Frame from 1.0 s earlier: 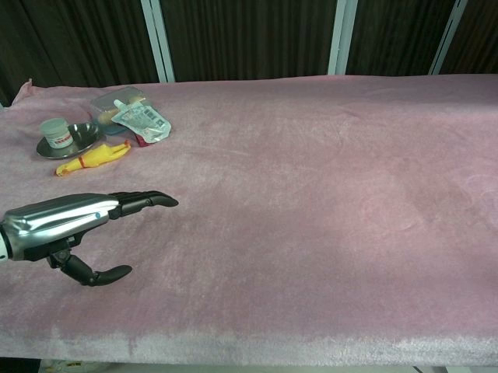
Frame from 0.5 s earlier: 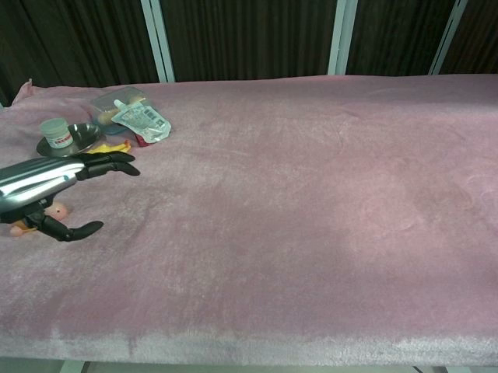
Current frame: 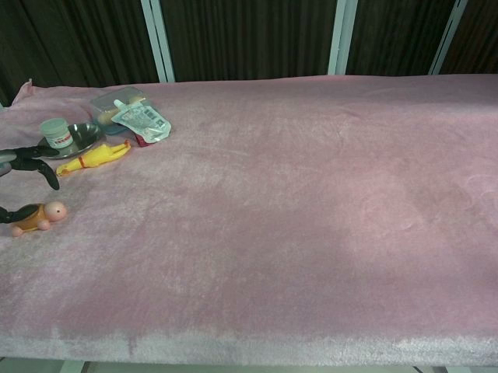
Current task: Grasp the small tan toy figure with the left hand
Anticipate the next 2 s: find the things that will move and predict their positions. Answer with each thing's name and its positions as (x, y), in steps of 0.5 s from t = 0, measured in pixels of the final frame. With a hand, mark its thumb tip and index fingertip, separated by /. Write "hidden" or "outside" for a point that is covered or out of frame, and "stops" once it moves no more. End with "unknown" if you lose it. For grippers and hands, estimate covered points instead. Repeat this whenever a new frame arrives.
small tan toy turtle: (40, 218) (37, 217) (44, 209) (48, 212) (48, 215)
left robot hand: (38, 207)/(58, 188) (26, 220)/(41, 204) (36, 208)/(47, 199) (39, 212)/(59, 175) outside

